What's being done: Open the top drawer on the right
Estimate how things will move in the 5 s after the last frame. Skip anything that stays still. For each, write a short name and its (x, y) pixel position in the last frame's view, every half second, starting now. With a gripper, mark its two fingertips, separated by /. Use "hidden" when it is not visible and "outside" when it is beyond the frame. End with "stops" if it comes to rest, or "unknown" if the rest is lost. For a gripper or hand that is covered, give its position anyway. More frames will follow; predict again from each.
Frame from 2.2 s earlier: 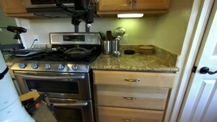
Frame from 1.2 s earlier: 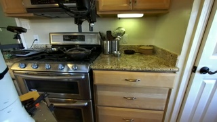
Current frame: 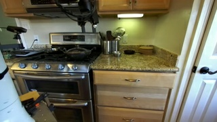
gripper: (95, 32)/(85, 33) (84, 62)/(79, 59) (83, 63)/(79, 60) (79, 73)/(75, 69) (83, 75)/(78, 73) (87, 78)/(82, 78) stops

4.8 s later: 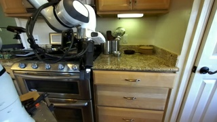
gripper: (88, 79)/(83, 79) (90, 77)/(85, 77) (104, 65)/(97, 66) (113, 61)/(103, 61) (113, 61)/(104, 61) (119, 60)/(110, 59) (124, 61)/(117, 58) (125, 63)/(118, 60) (121, 67)/(116, 62) (121, 70)/(118, 65) (121, 74)/(119, 68)

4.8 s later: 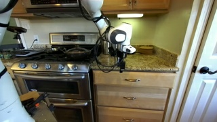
gripper: (121, 72)/(119, 67) (121, 75)/(119, 70) (121, 76)/(120, 70) (122, 77)/(121, 71) (123, 77)/(122, 71) (124, 75)/(123, 72) (124, 73)/(124, 72) (124, 73)/(124, 72) (124, 74)/(124, 73) stops

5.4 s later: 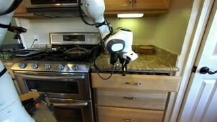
wooden spice drawer: (135, 81) (136, 82) (136, 83) (136, 84) (136, 84) (137, 84) (137, 85) (138, 87) (139, 89) (140, 92) (142, 96)
gripper: (124, 76)/(124, 74) (124, 76)/(124, 75) (124, 78)/(124, 77) (124, 80)/(124, 78) (124, 80)/(124, 78) (124, 80)/(124, 78) (125, 81)/(124, 80) (123, 93)/(123, 87) (124, 98)/(122, 88) (126, 105)/(122, 95) (128, 112)/(122, 101)

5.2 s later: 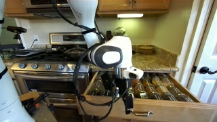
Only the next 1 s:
gripper: (128, 113)/(122, 102) (126, 108)/(120, 98) (124, 91)/(118, 83)

